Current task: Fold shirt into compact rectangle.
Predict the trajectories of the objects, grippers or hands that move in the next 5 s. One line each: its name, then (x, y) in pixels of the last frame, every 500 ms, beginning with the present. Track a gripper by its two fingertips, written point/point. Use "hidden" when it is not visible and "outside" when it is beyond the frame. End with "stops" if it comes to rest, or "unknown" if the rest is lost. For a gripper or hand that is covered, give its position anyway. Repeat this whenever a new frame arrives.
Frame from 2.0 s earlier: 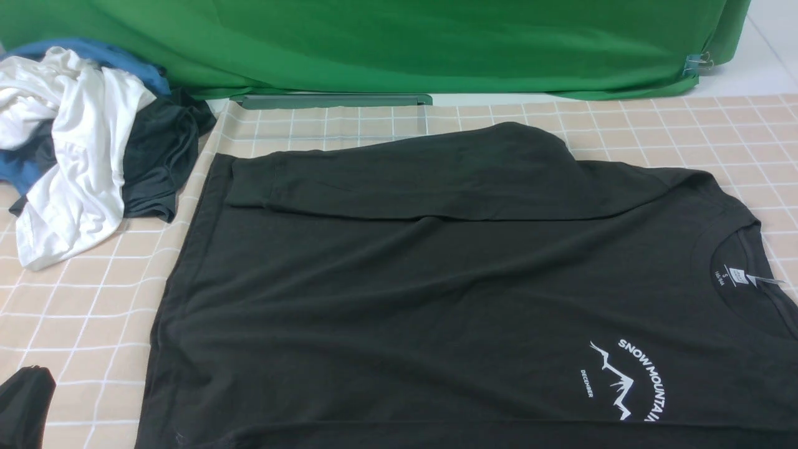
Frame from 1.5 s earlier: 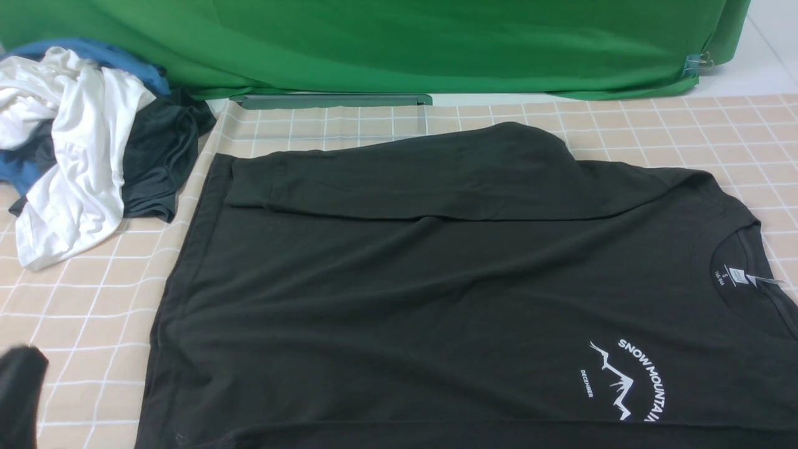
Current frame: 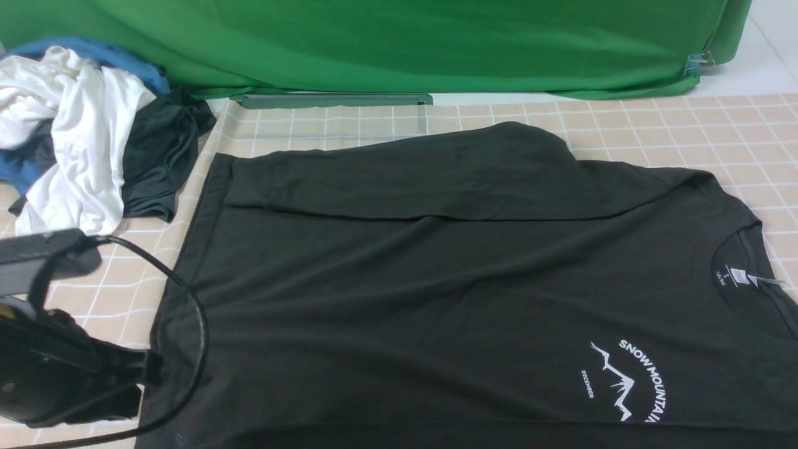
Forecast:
robot's left gripper: (124, 402)/(127, 402) outside (154, 429)/(187, 435) outside outside (171, 265)/(177, 266) (168, 252)/(186, 256) (206, 184)/(246, 181) (237, 195)/(265, 193) (221, 159)/(225, 159) (178, 275)/(183, 275)
robot's right gripper: outside outside (780, 233)/(784, 231) stops

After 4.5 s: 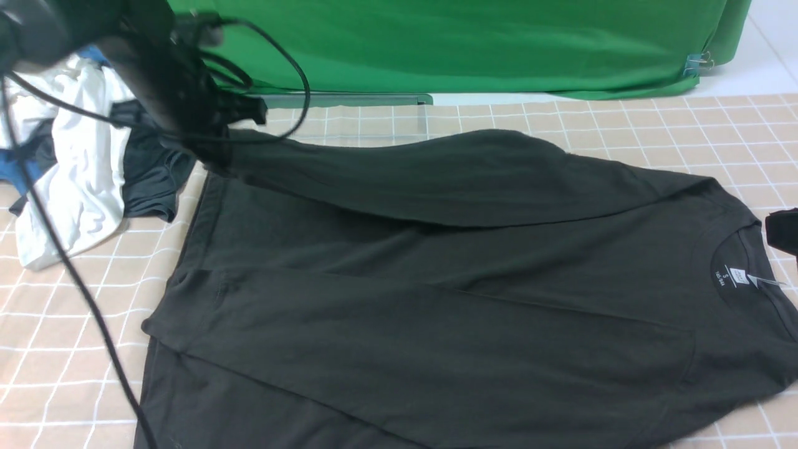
dark long-sleeved shirt: (456, 301) (454, 307) (454, 308) (454, 308) (454, 308) (454, 308) (454, 308) (454, 308) (456, 283) (457, 252) (449, 218)
robot's left gripper: (221, 159)/(225, 159) (178, 275)/(183, 275) (170, 370)/(190, 366) outside outside outside outside outside (112, 344)/(116, 343) (173, 164)/(177, 163) (212, 133)/(215, 132)
robot's right gripper: (778, 227)/(784, 226) (777, 228)/(785, 226) (777, 228)/(785, 226) (776, 228)/(785, 225) (776, 226)/(787, 223) (686, 358)/(693, 351) outside outside (591, 429)/(595, 420) (592, 199)/(597, 193) (533, 133)/(538, 128)

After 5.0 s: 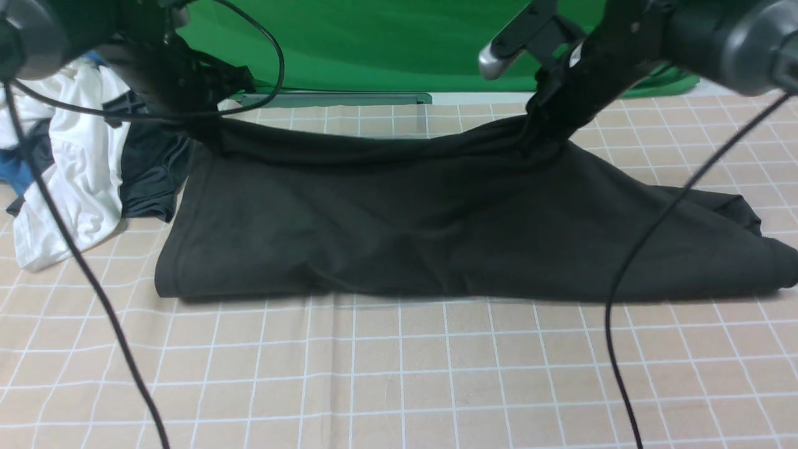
robot's left gripper: (212, 133)/(215, 132) (200, 136)/(213, 132) (285, 154)/(292, 153) (356, 194)/(358, 194) (285, 102)/(286, 102) (282, 208)/(284, 208) (260, 254)/(262, 254) (259, 254)/(261, 254) (260, 254)/(261, 254) (254, 219)/(256, 219) (237, 236)/(238, 236)
robot's right gripper: (533, 133)/(538, 128) (503, 128)/(510, 121) (524, 83)/(534, 75) (541, 71)/(543, 69) (608, 101)/(611, 99) (690, 152)/(722, 142) (658, 193)/(691, 183) (670, 185)/(674, 184) (688, 157)/(692, 156) (720, 149)/(769, 140) (726, 212)/(783, 217)

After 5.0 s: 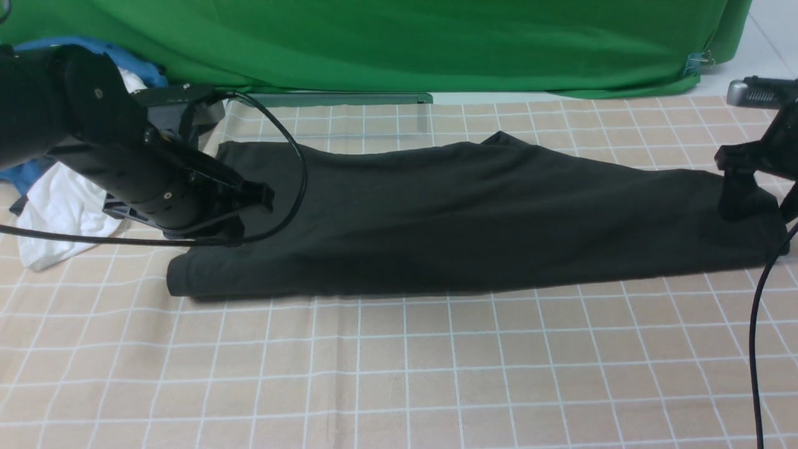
dark long-sleeved shirt: (460, 218) (459, 218) (519, 215) (474, 212) (434, 212) (421, 217) (416, 220) (416, 221) stops
robot's left gripper: (237, 236)/(238, 236) (237, 233)/(239, 233) (225, 208)/(227, 208) (212, 199)/(214, 199) (221, 197)/(223, 197) (222, 192)/(224, 191) (222, 190)/(224, 190) (313, 168)/(315, 168) (301, 247)/(303, 247) (275, 185)/(277, 185) (226, 285)/(228, 285)
robot's right gripper: (726, 212)/(783, 217) (736, 225)/(743, 225) outside (612, 60)/(620, 60) (401, 110)/(408, 110) (320, 160)/(330, 160) (308, 172)/(348, 166) (491, 110)/(494, 110) (535, 218)/(538, 217) (555, 218)/(560, 216) (531, 262)/(577, 248)

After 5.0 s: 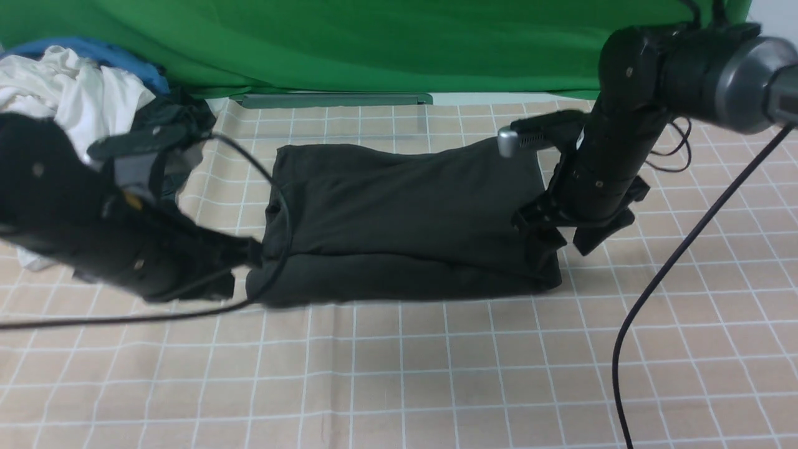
dark long-sleeved shirt: (410, 222) (425, 231) (440, 241) (446, 244) stops
robot's left gripper: (226, 285)/(228, 285) (205, 284)/(207, 284) (182, 270)/(184, 270) (178, 290)/(181, 290) (104, 248)/(107, 248) outside (18, 256)/(21, 257) (13, 251)/(15, 251) (10, 332)/(13, 333) (33, 379)/(35, 379) (33, 380)/(36, 380)
robot's right gripper: (531, 262)/(577, 248) (548, 275)/(553, 273) (592, 300)/(598, 297) (651, 206)/(656, 204) outside outside outside outside outside outside outside

